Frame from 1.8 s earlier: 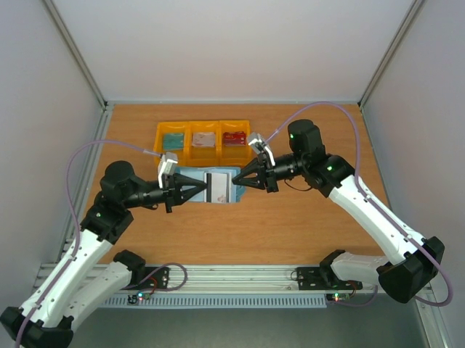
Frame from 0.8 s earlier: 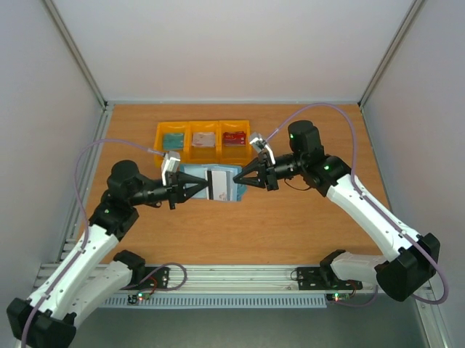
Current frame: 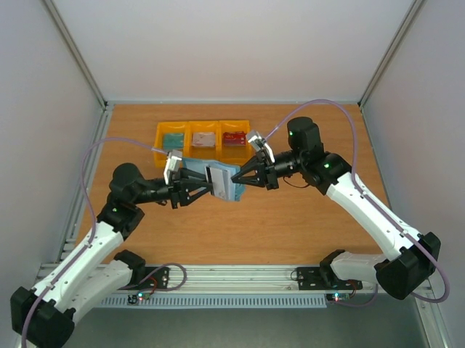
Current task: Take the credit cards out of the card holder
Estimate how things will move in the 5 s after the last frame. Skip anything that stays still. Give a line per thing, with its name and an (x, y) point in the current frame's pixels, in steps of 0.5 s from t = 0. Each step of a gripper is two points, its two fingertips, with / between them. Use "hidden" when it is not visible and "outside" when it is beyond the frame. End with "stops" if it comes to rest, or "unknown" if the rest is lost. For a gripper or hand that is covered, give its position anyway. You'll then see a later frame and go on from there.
blue card holder: (212, 178) (211, 183) (210, 187) (215, 184) (223, 177) (241, 163) (268, 143) (272, 138) stops
white credit card with black stripe: (216, 182) (216, 186) (216, 190) (212, 187) (206, 180) (206, 165) (208, 144) (208, 141) (207, 141) (206, 141) hidden
white credit card with black stripe: hidden hidden hidden (229, 184) (232, 179) (249, 165) (274, 147) (279, 143) stops
robot's left gripper: (211, 179)/(212, 186) (209, 187)/(209, 187) (207, 187)/(207, 187) (204, 186)/(204, 186) (199, 181)/(199, 181) (193, 155)/(193, 155) (201, 132)/(201, 132) (208, 132)/(208, 132) (201, 131)/(201, 131) (204, 132)/(204, 132) (205, 132)/(205, 133)
robot's right gripper: (232, 180)/(232, 180) (234, 182)/(234, 182) (235, 185)/(235, 184) (238, 182)/(238, 182) (247, 176)/(247, 176) (256, 162)/(256, 162) (284, 146)/(284, 146) (291, 142)/(291, 142) stops

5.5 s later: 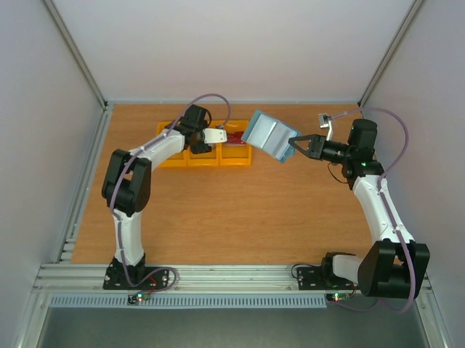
blue card holder: (270, 136) (262, 143) (227, 173) (217, 180) (215, 180) (214, 179) (224, 172) (225, 172) (223, 175) (216, 182) (216, 184)
white credit card with black stripe: (277, 141) (269, 147) (236, 174) (226, 181) (222, 181) (221, 180) (232, 174) (232, 175) (230, 179) (222, 187) (223, 188)
robot's left gripper: (205, 129)/(207, 147) (199, 129)/(210, 148) (196, 169)/(208, 185) (202, 181)/(204, 184) (204, 180)/(204, 180) (204, 178)/(204, 178) (194, 167)/(203, 177) (205, 174)/(210, 186) (215, 179)/(219, 184) (215, 184)/(216, 188) (217, 188)/(217, 190)
robot's right gripper: (290, 141)/(290, 141) (281, 147)/(281, 147) (243, 171)/(243, 171) (233, 182)/(233, 182) (232, 179)/(233, 176) (226, 179)/(227, 171) (233, 171)/(234, 170) (261, 163)/(262, 162) (228, 176)/(229, 175) (225, 184)/(225, 182) (225, 187)/(225, 185)

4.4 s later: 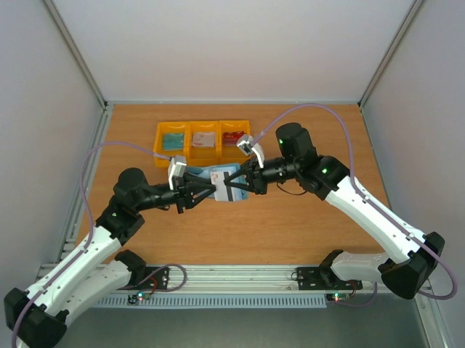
robot's left gripper: (214, 183)/(216, 188) (217, 187)/(217, 191) (217, 192)/(217, 193) (214, 188)/(214, 188) (214, 188)/(214, 189) (213, 187)/(213, 188) (214, 183)/(215, 190) (215, 182)/(217, 189) (215, 187)/(215, 187) stops
robot's right gripper: (225, 183)/(225, 182) (225, 186)/(225, 185) (226, 191)/(226, 186) (234, 187)/(233, 183) (237, 184)/(237, 184) (239, 184)/(239, 183) (239, 181)/(238, 180) (232, 179)/(232, 178) (231, 177)/(231, 176) (227, 186)/(226, 180) (227, 187)/(226, 185)

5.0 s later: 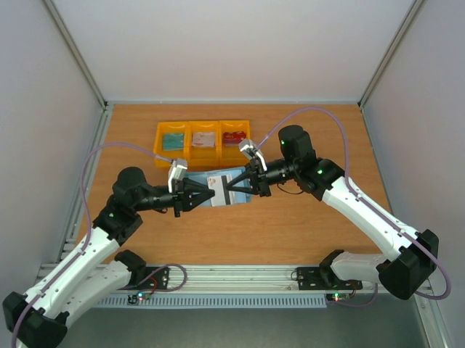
blue card holder: (217, 186) (220, 191) (219, 191) (219, 190) (225, 187) (245, 173) (264, 158) (279, 147) stops
white credit card with black stripe: (221, 190) (222, 195) (222, 194) (222, 193) (220, 191) hidden hidden hidden (206, 141) stops
white credit card with black stripe: hidden hidden hidden hidden (234, 189) (252, 175) (271, 160) (285, 150) stops
robot's left gripper: (213, 190)/(213, 192) (212, 190)/(212, 192) (213, 194)/(213, 196) (213, 194)/(213, 194) (211, 192)/(211, 192) (206, 191)/(206, 191) (201, 150)/(201, 150) (203, 137)/(203, 137) (200, 128)/(200, 128) (199, 133)/(199, 133) (199, 132)/(201, 143)
robot's right gripper: (227, 188)/(227, 186) (228, 192)/(228, 191) (229, 191)/(228, 190) (229, 191)/(229, 189) (235, 187)/(235, 186) (250, 179)/(250, 178) (273, 156)/(273, 156) (287, 147)/(288, 147) stops

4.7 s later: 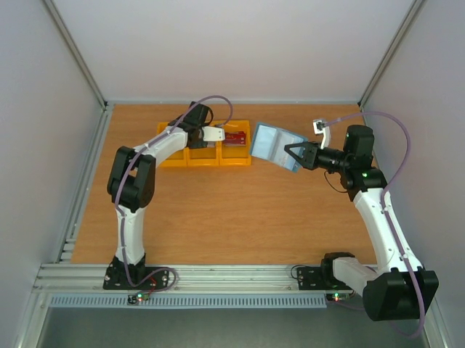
blue card holder: (278, 146) (275, 147) (273, 148) (237, 180) (213, 194) (206, 195) (203, 194) (205, 190) (227, 176) (215, 184) (205, 195)
white credit card with black stripe: (285, 149) (282, 150) (280, 151) (247, 180) (221, 193) (214, 196) (211, 195) (211, 190) (237, 177) (222, 183) (208, 197)
robot's left gripper: (200, 133)/(201, 137) (200, 132)/(202, 145) (196, 119)/(205, 137) (198, 186)/(207, 207) (193, 189)/(200, 202) (193, 196)/(194, 197) (192, 195)/(192, 195) (191, 195)/(192, 195) (181, 184)/(188, 190) (195, 197)/(199, 205) (194, 194)/(197, 199)
robot's right gripper: (286, 148)/(286, 147) (285, 148)/(286, 147) (283, 149)/(283, 148) (245, 180)/(245, 179) (220, 192)/(221, 191) (216, 199)/(215, 190) (219, 198)/(219, 193) (217, 191)/(218, 190) (242, 176)/(243, 175) (222, 185)/(223, 184) (211, 203)/(211, 202)

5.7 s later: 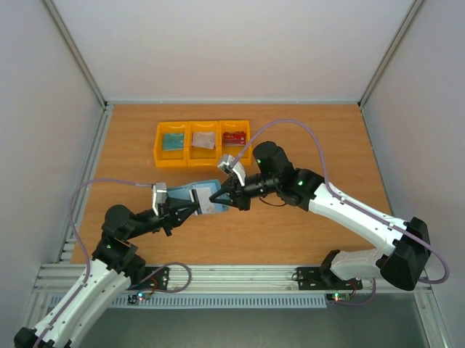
blue card holder: (197, 199) (197, 199) (198, 200) (198, 200) (198, 198) (201, 197) (204, 195) (209, 194) (207, 194) (212, 188) (241, 165)
white credit card with black stripe: (203, 201) (203, 202) (203, 204) (203, 204) (203, 203) (205, 201) (204, 200) (204, 199) (203, 199) (200, 194) (196, 177)
robot's left gripper: (199, 204)/(199, 204) (199, 208)/(199, 209) (198, 208)/(198, 208) (198, 206)/(198, 207) (197, 206)/(197, 207) (196, 205)/(197, 208) (196, 205)/(196, 205) (197, 204)/(197, 204) (198, 201)/(199, 206) (197, 201)/(197, 201) (194, 175)/(195, 175)
robot's right gripper: (210, 200)/(210, 199) (213, 205)/(213, 204) (219, 200)/(219, 196) (218, 203)/(216, 194) (216, 199)/(216, 198) (218, 200)/(218, 199) (223, 196)/(223, 195) (226, 196)/(226, 196) (223, 198)/(223, 198) (224, 194)/(223, 194) (261, 164)/(261, 163)

